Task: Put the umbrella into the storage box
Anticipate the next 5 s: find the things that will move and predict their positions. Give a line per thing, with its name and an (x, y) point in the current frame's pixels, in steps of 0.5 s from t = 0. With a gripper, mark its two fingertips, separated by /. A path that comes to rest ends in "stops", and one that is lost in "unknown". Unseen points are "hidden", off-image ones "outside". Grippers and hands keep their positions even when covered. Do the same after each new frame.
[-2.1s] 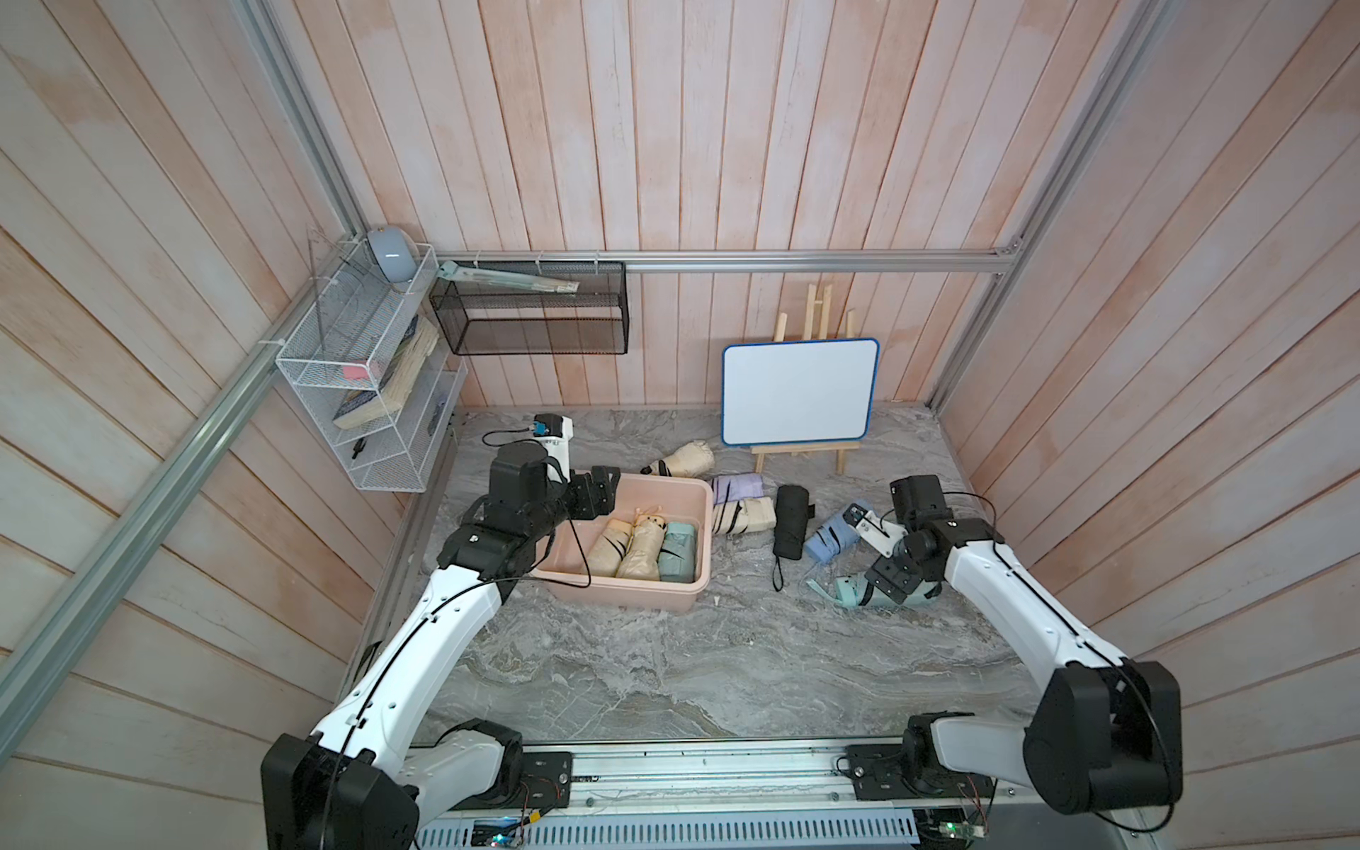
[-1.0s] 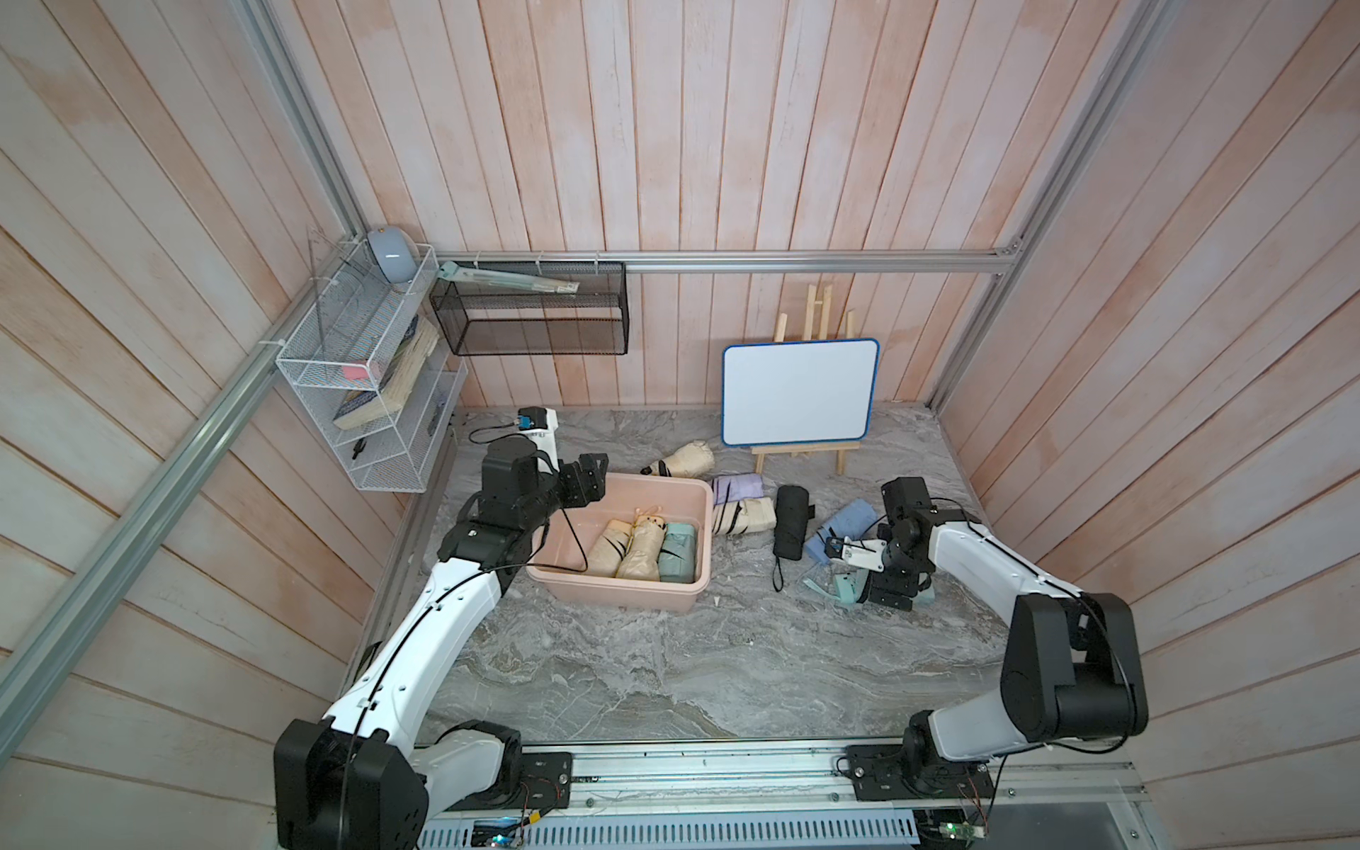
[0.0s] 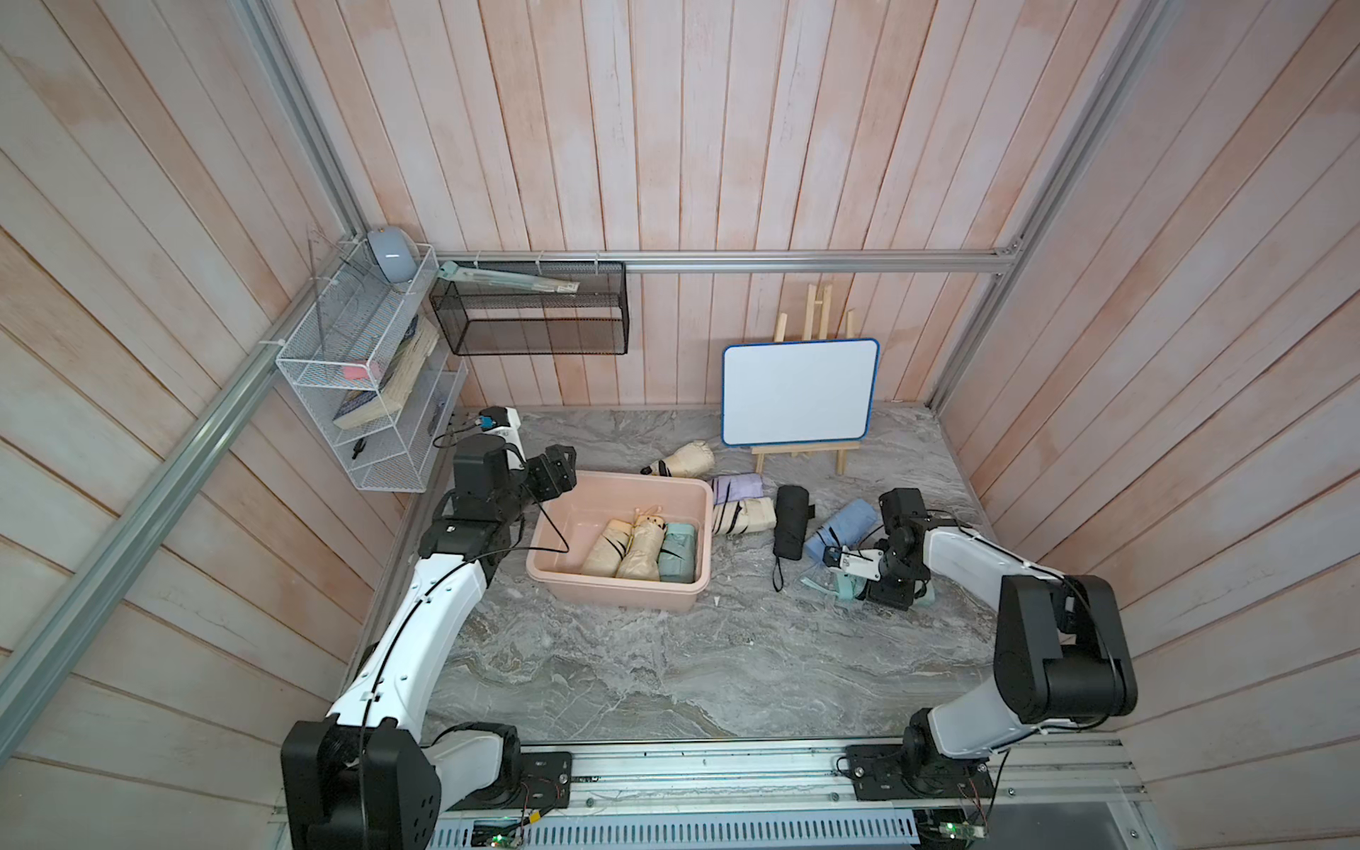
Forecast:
pink storage box: (618, 540) (618, 540) (618, 540) (618, 540) (634, 543) (665, 563) (680, 580) stops
mint green folded umbrella: (884, 589) (884, 594) (859, 568) (820, 542) (766, 514) (678, 499) (633, 548) (635, 578) (631, 588) (627, 591) (622, 594)
robot's left gripper: (533, 464)/(573, 452) (521, 474)/(561, 459) (519, 493)/(559, 477) (535, 503)/(561, 498) (554, 508)/(565, 507) (579, 536)/(587, 534) (585, 561)/(597, 557) (572, 553)/(603, 536) (559, 545)/(590, 526) (556, 544)/(587, 525) (549, 542)/(580, 522)
robot's right gripper: (878, 604)/(882, 573) (879, 613)/(884, 586) (856, 579)/(869, 555) (802, 550)/(824, 535) (755, 516)/(778, 508) (663, 496)/(685, 495) (617, 545)/(640, 546) (620, 582)/(644, 583) (614, 589)/(637, 590) (612, 587)/(639, 588) (601, 580)/(644, 584)

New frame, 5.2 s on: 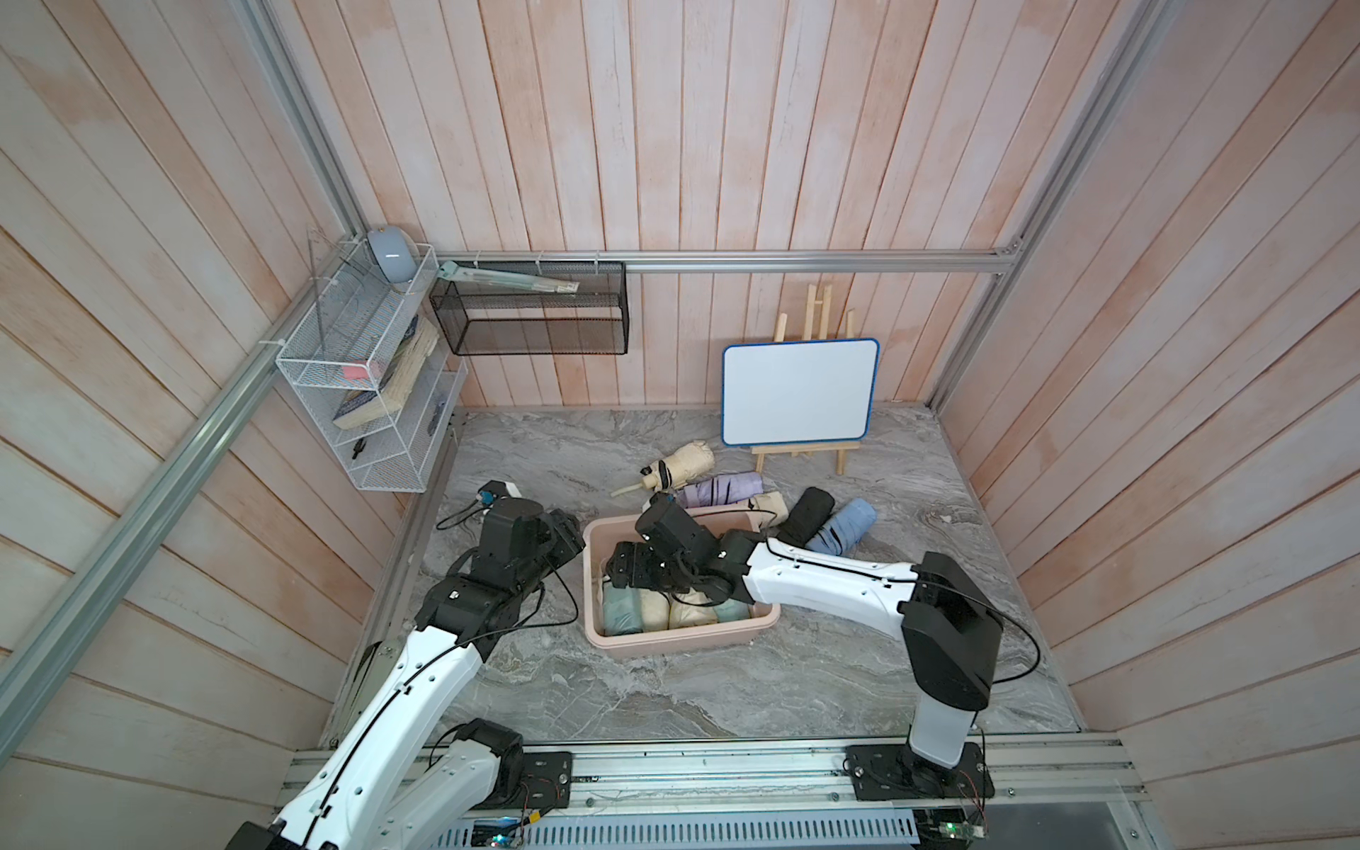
light blue folded umbrella: (842, 531) (842, 531) (842, 533) (841, 534) (840, 535) (835, 569) (831, 591) (828, 597) (825, 604) stops
robot's left gripper: (545, 542)/(575, 521) (559, 542)/(591, 524) (565, 555)/(602, 537) (565, 542)/(600, 523) (566, 539)/(600, 519) (565, 537)/(599, 517) (566, 544)/(599, 524) stops
robot's right gripper: (607, 567)/(649, 572) (724, 490)/(766, 500) (849, 519)/(894, 541) (856, 487)/(898, 507) (851, 496)/(891, 511) (862, 546)/(902, 562) (847, 587)/(884, 607) (845, 532)/(889, 545) (815, 573)/(851, 548) (805, 612)/(834, 582) (803, 622)/(826, 595)

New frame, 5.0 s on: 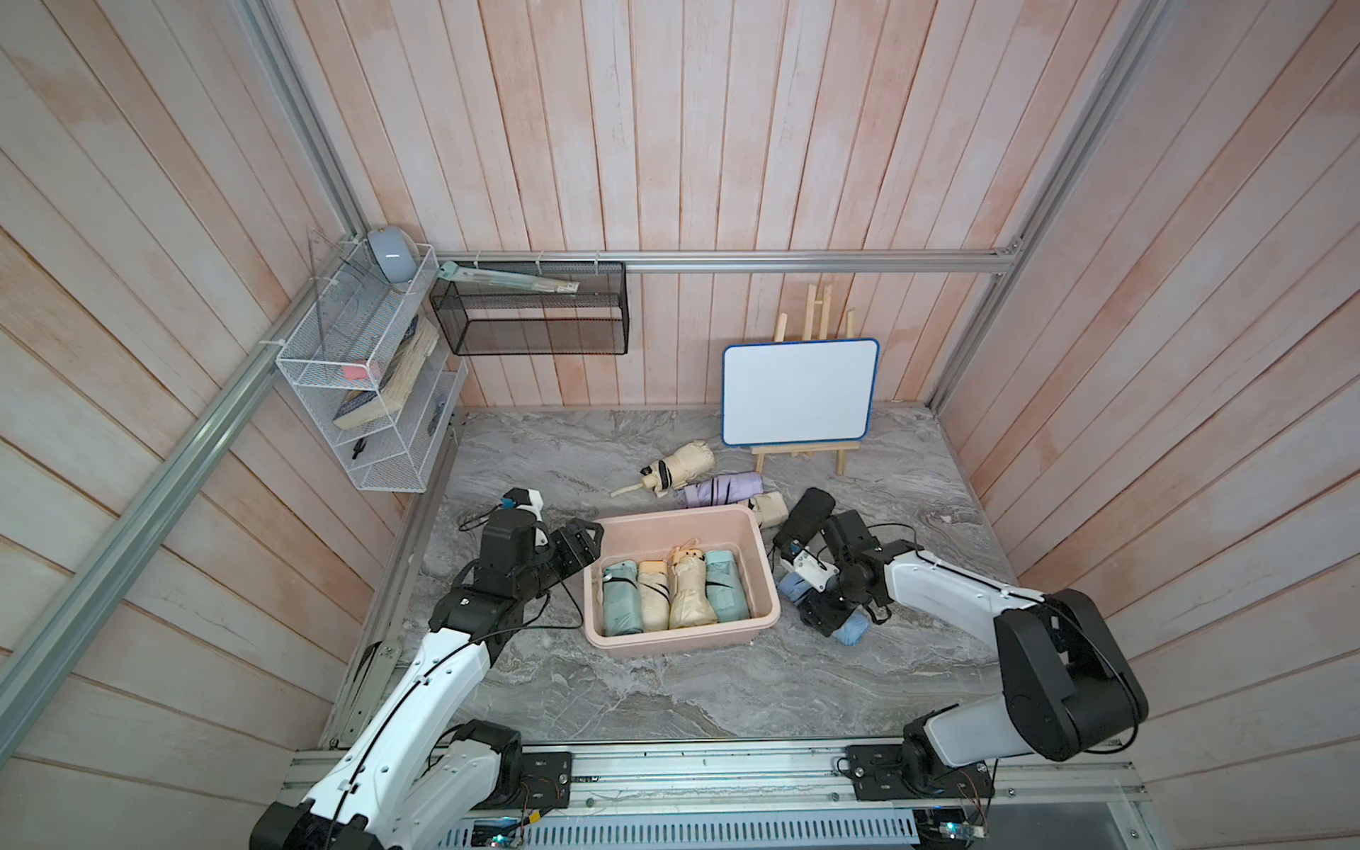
light blue folded umbrella: (824, 608) (833, 579) (838, 530) (796, 511) (715, 534) (714, 571) (721, 581) stops
robot's left gripper: (569, 549)/(601, 529) (568, 550)/(599, 530) (576, 552)/(606, 536) (582, 560)/(607, 547) (588, 559)/(608, 548) (591, 558)/(602, 552) (592, 557)/(599, 554) (592, 557)/(599, 554) (588, 558)/(595, 555) stops
robot's right gripper: (803, 622)/(826, 595) (812, 606)/(828, 589) (825, 529)/(848, 520) (771, 487)/(794, 487) (697, 530)/(721, 531) (694, 565)/(719, 564) (715, 569)/(738, 569) (697, 567)/(738, 566) (714, 497)/(756, 503) (815, 499)/(853, 518) (811, 493)/(849, 514)

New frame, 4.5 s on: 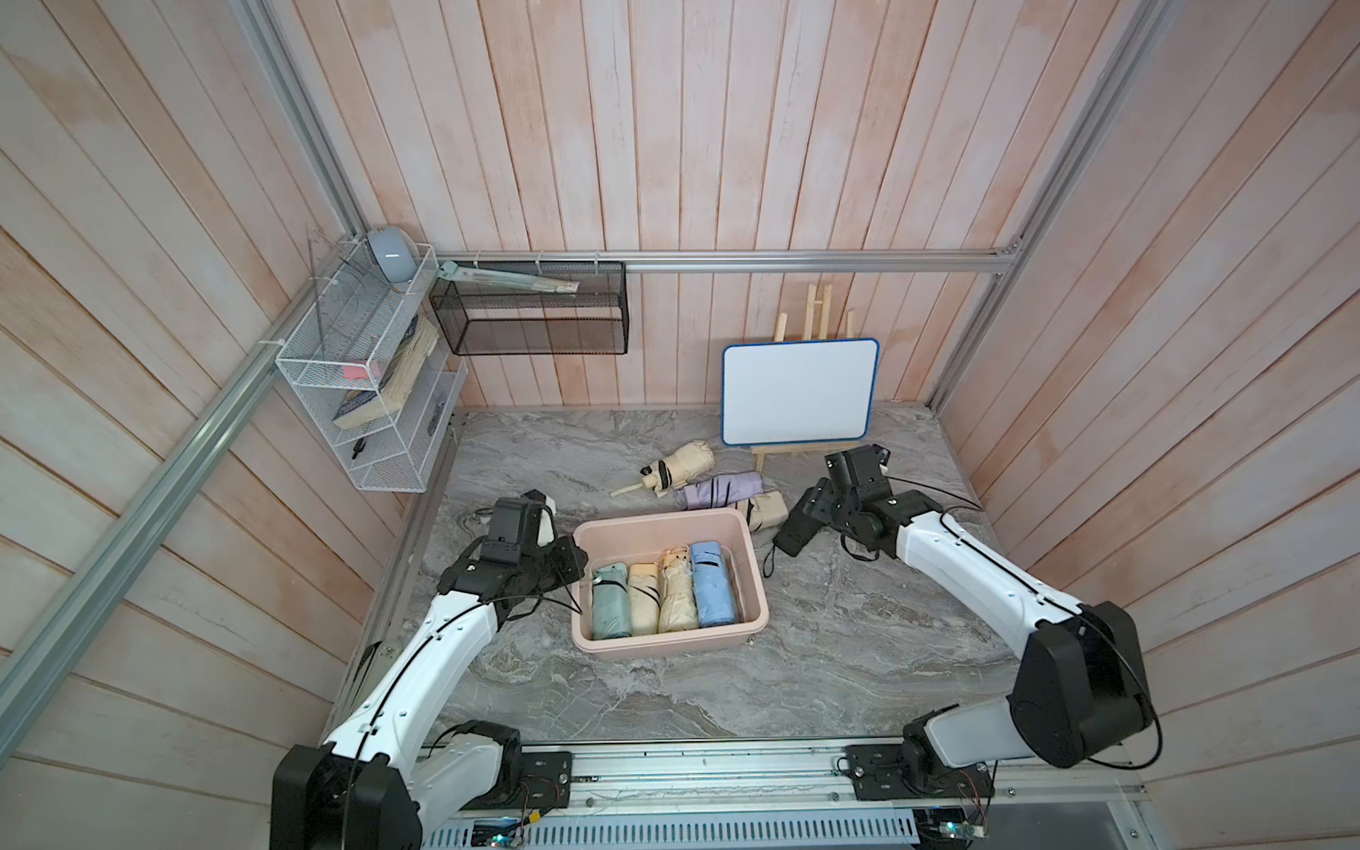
black folded umbrella: (803, 521) (803, 521) (803, 523) (805, 530) (816, 565) (814, 574) (814, 574) (814, 574) (814, 574) (817, 569) (824, 554)
robot's right gripper: (815, 499)/(853, 518) (811, 493)/(849, 514) (800, 489)/(839, 506) (805, 498)/(845, 511) (833, 549)/(876, 562) (831, 543)/(874, 550) (811, 571)/(841, 543) (803, 585)/(827, 552) (801, 593)/(821, 564) (804, 586)/(817, 567) (806, 559)/(827, 546)

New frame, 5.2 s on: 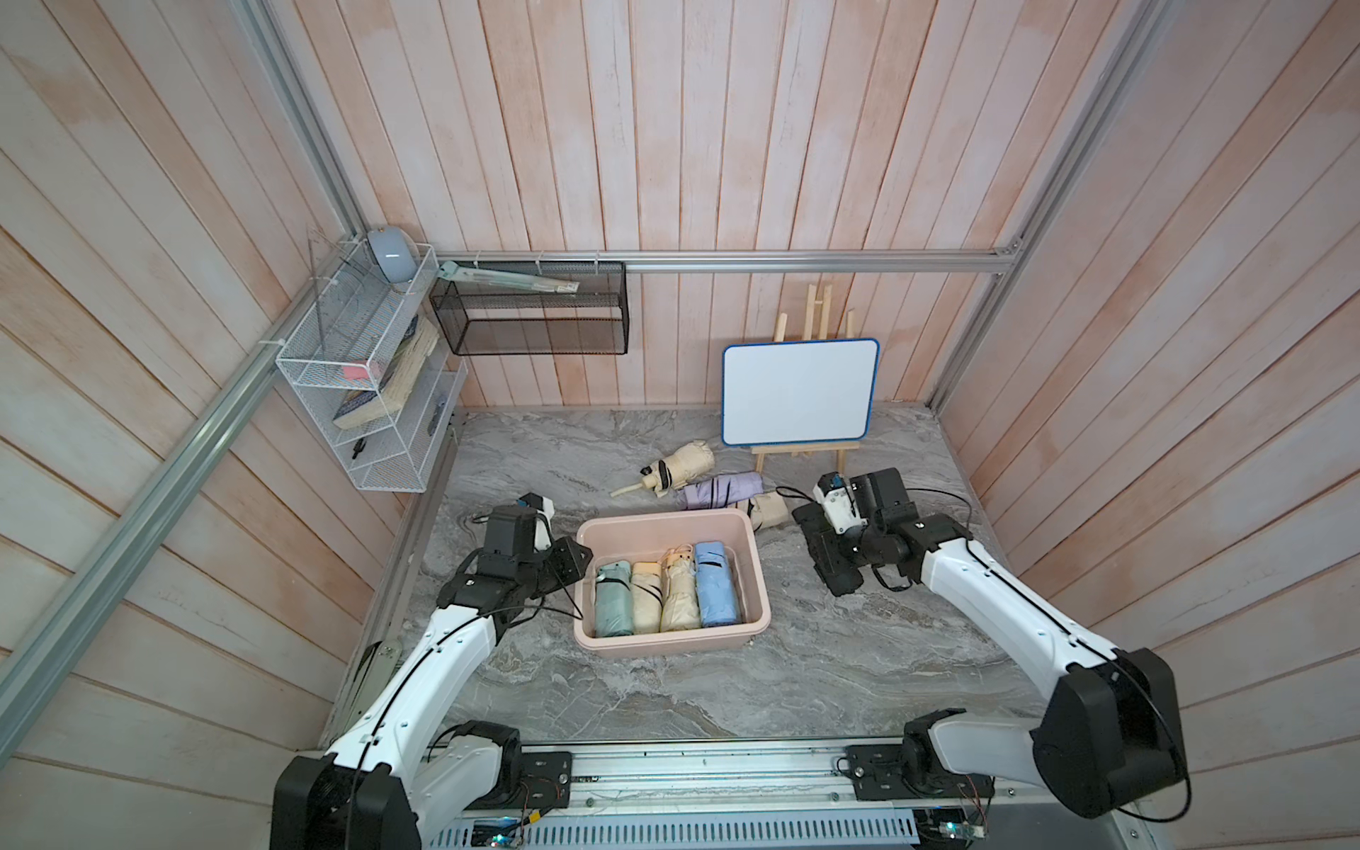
pink storage box: (672, 582) (683, 588) (691, 591) (693, 591) (693, 591) (693, 591) (693, 591) (691, 600) (687, 607) (675, 604) (645, 586)
mint green folded umbrella: (612, 599) (624, 603) (631, 606) (631, 606) (631, 606) (631, 606) (631, 606) (631, 613) (627, 619) (615, 619) (585, 607)
light blue folded umbrella: (714, 584) (726, 590) (734, 594) (736, 595) (741, 595) (745, 595) (746, 595) (747, 609) (744, 619) (731, 614) (694, 578)
black folded umbrella: (827, 548) (772, 539) (726, 543) (700, 566) (703, 580) (707, 594) (709, 597) (710, 606) (707, 614) (694, 609) (660, 581)
beige umbrella with black stripes: (752, 512) hidden hidden (752, 512) (752, 512) (752, 512) hidden (748, 514) (748, 514) (747, 519) (740, 538)
robot's left gripper: (584, 557)/(591, 554) (594, 560)/(601, 557) (604, 562)/(611, 559) (603, 564)/(610, 561) (603, 564)/(610, 561) (603, 564)/(610, 561) (603, 565)/(610, 561) (604, 567)/(611, 565) (612, 576)/(619, 575) (589, 574)/(597, 571) (547, 565)/(555, 561)
robot's right gripper: (810, 551)/(834, 544) (787, 530)/(813, 531) (692, 547)/(718, 548) (678, 561)/(705, 564) (680, 564)/(707, 567) (691, 589)/(727, 591) (685, 560)/(733, 562) (797, 494)/(836, 515) (777, 483)/(812, 501) (769, 489)/(803, 503) (766, 550)/(806, 555)

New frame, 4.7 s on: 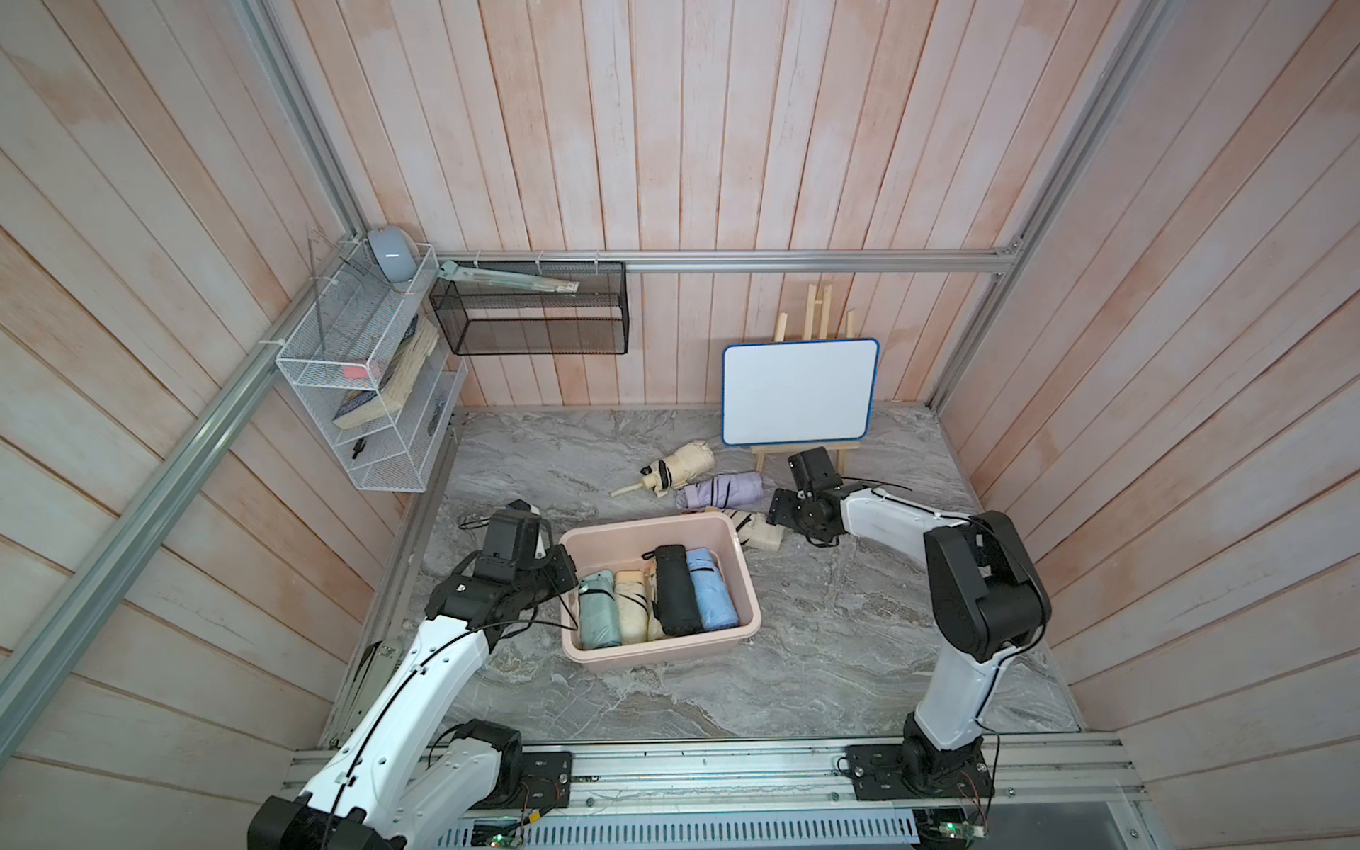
pink storage box: (659, 591) (633, 581) (618, 578) (614, 578) (618, 578) (642, 579) (686, 592) (711, 598) (722, 599) stops
mint green folded umbrella: (597, 610) (575, 605) (560, 608) (557, 610) (561, 608) (585, 601) (626, 608) (647, 613) stops
light blue folded umbrella: (710, 589) (681, 570) (664, 562) (661, 561) (665, 562) (692, 570) (737, 595) (763, 606) (776, 608) stops
black folded umbrella: (674, 589) (648, 574) (631, 569) (627, 569) (632, 569) (659, 574) (703, 594) (726, 602) (737, 606) stops
beige umbrella with black stripes: (746, 529) (735, 547) (731, 552) (734, 552) (750, 555) (780, 559) (800, 541) (734, 559) (691, 590) (695, 606) (695, 610)
robot's left gripper: (563, 569)/(571, 565) (539, 566)/(547, 562) (518, 576)/(526, 570) (513, 579)/(521, 573) (516, 575)/(524, 569) (550, 564)/(558, 560) (600, 566)/(607, 564) (620, 569)/(628, 567) (620, 568)/(643, 559) (577, 550)/(610, 534) (564, 552)/(597, 534)
robot's right gripper: (772, 514)/(808, 526) (763, 543)/(805, 536) (720, 544)/(757, 527) (709, 553)/(742, 536) (732, 560)/(753, 551) (762, 557)/(786, 555) (788, 525)/(814, 530) (701, 559)/(727, 560) (671, 576)/(697, 580) (677, 594)/(703, 597) (668, 593)/(708, 598)

